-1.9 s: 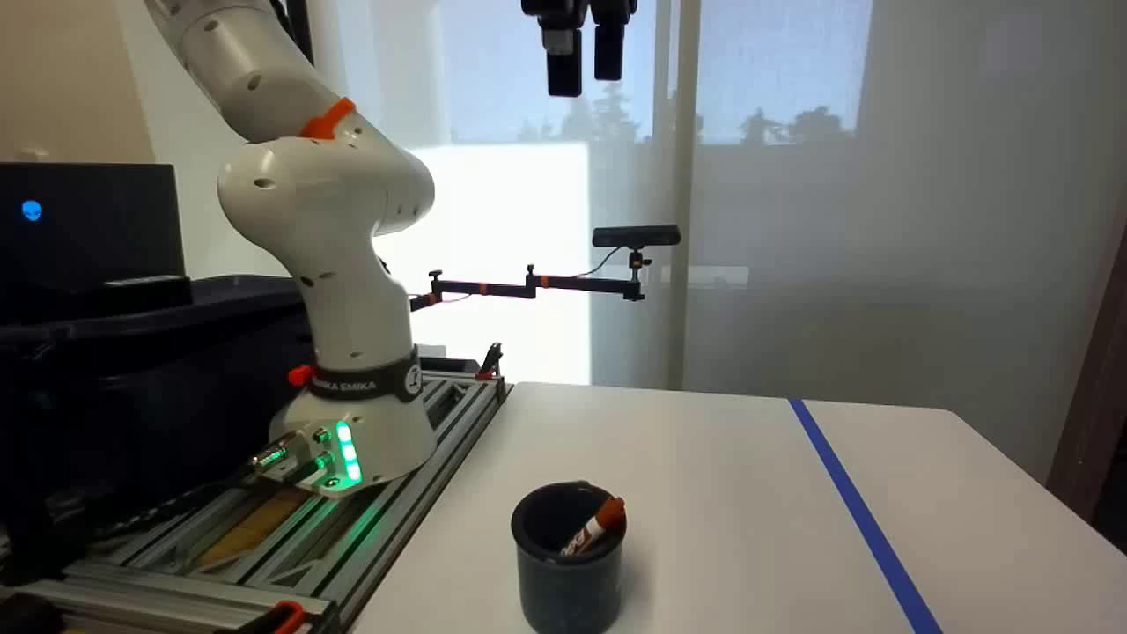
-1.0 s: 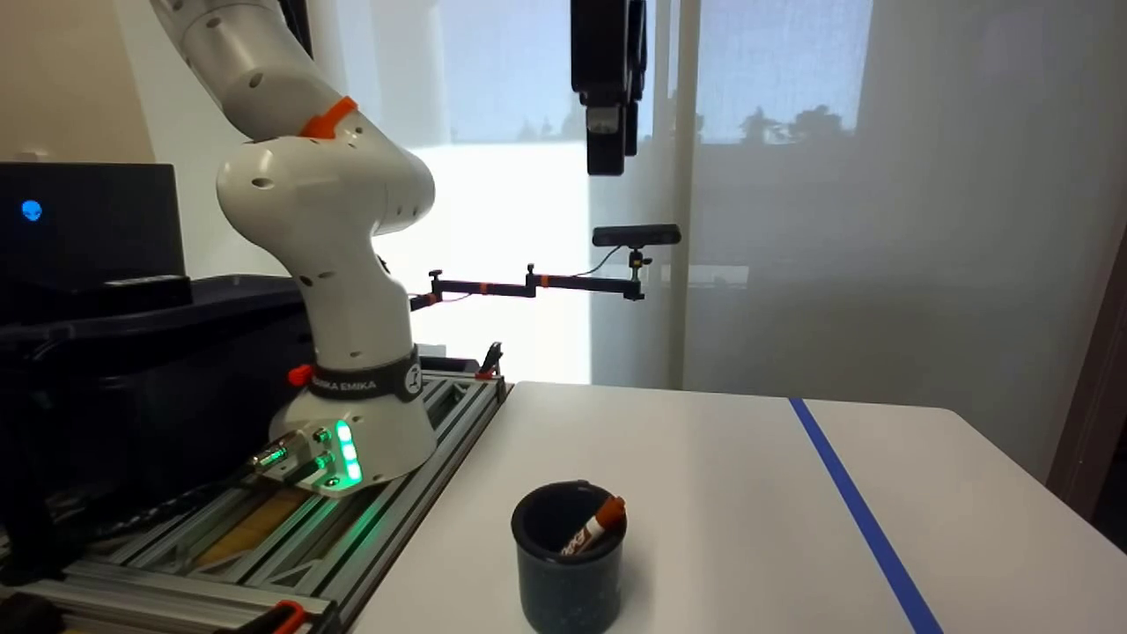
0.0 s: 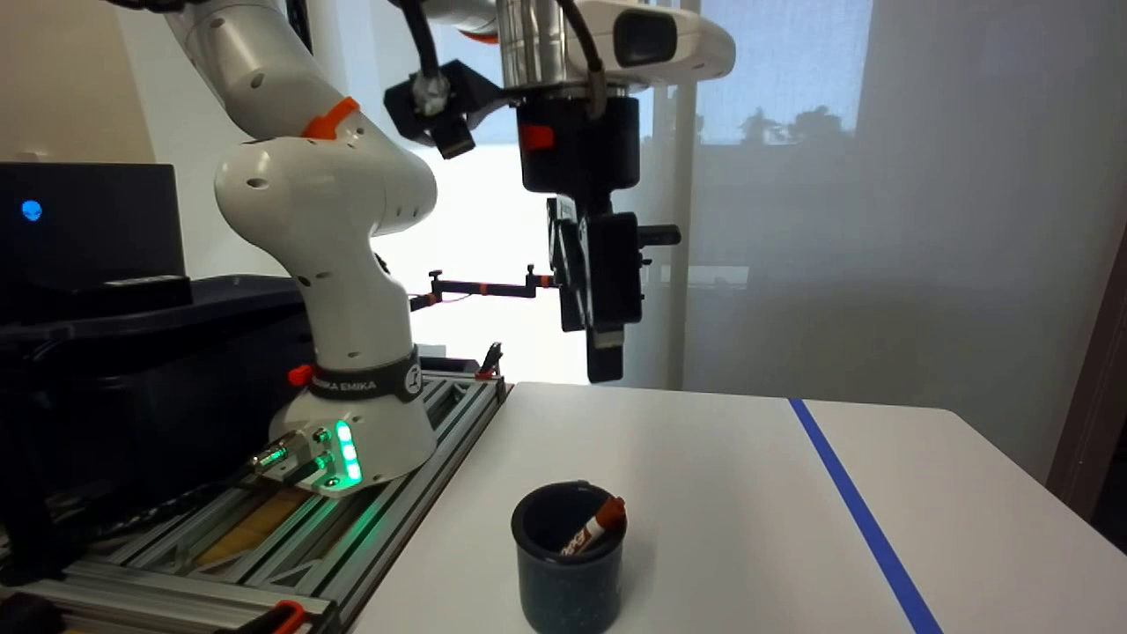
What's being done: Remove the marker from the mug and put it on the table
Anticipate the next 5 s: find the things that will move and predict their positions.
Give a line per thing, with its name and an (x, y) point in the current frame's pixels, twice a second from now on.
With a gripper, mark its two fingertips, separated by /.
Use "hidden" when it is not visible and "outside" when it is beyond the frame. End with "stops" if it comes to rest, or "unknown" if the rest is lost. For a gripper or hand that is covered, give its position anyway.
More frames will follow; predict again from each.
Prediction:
gripper: (603, 380)/(573, 334) (617, 422)/(576, 369) (589, 445)/(555, 392) (556, 456)/(531, 396) (532, 479)/(519, 411) (557, 500)/(544, 432) (581, 527)/(567, 461) (580, 528)/(575, 497) (589, 538)/(580, 500) (588, 547)/(579, 518) (589, 558)/(578, 528)

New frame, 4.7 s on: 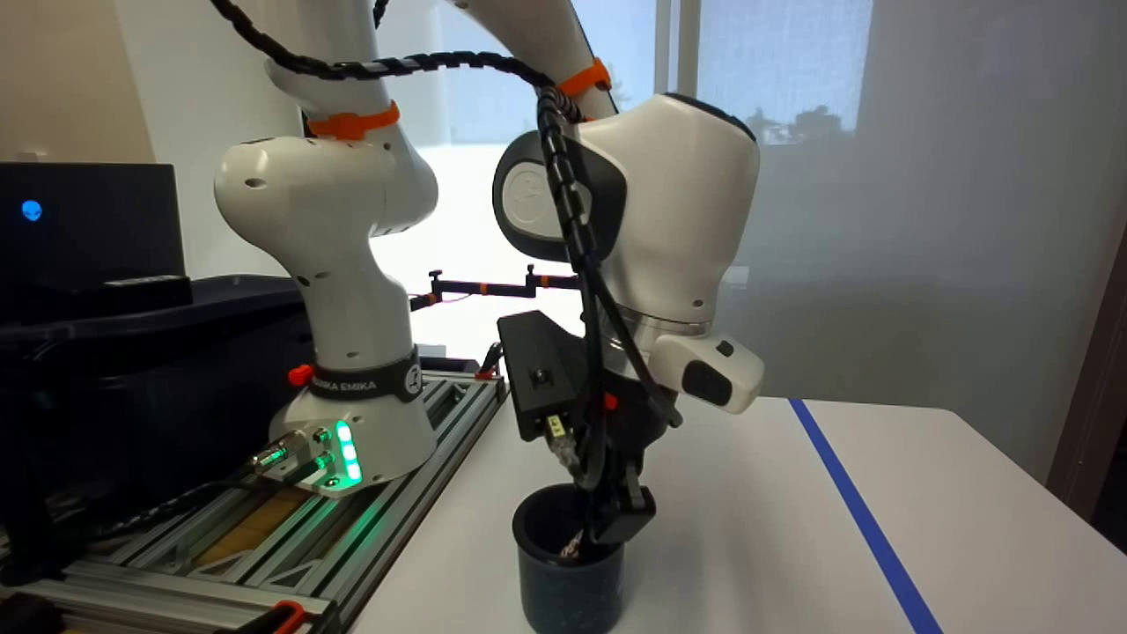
white marker with red cap: (581, 541) (576, 546) (571, 552) (546, 505) (567, 458) (638, 473) (666, 519) (669, 571) (673, 623) (681, 605) (683, 599)
dark blue mug: (570, 560) (569, 563) (567, 565) (548, 567) stops
gripper: (589, 554)/(579, 522) (585, 561)/(576, 539) (583, 559)/(576, 541) (553, 506)/(548, 489) (582, 437)/(573, 424) (667, 429)/(649, 421) (697, 515)/(678, 504) (703, 586)/(685, 571) (702, 615)/(686, 600) (701, 597)/(684, 581) (711, 581)/(656, 533)

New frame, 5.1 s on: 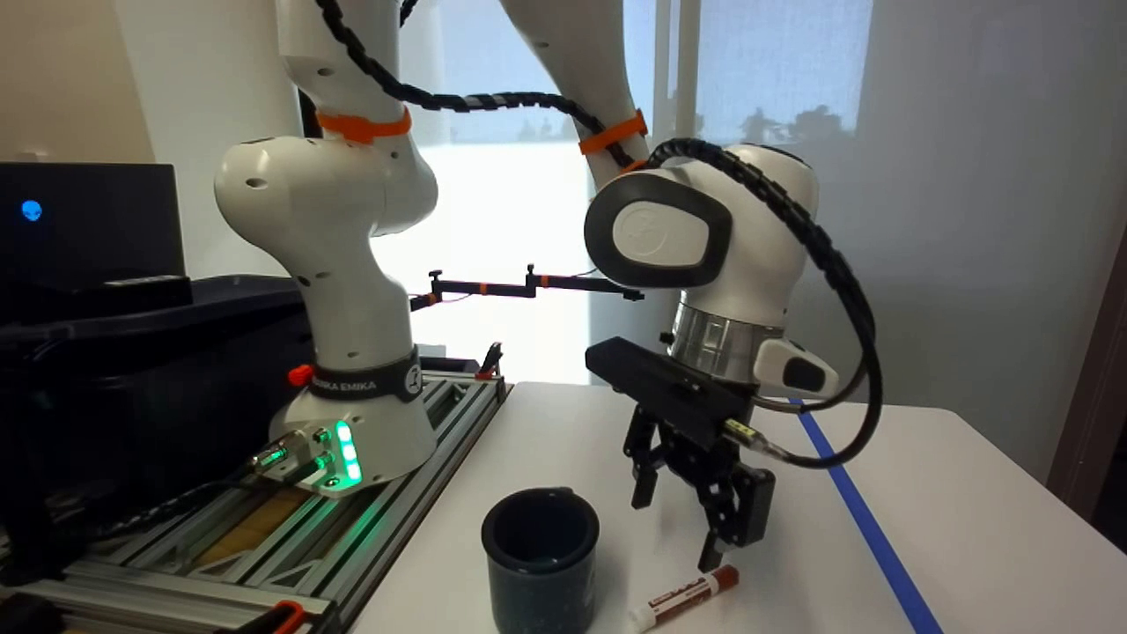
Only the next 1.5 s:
gripper: (706, 568)/(644, 512) (617, 485)/(578, 422) (588, 432)/(575, 371) (631, 417)/(623, 373)

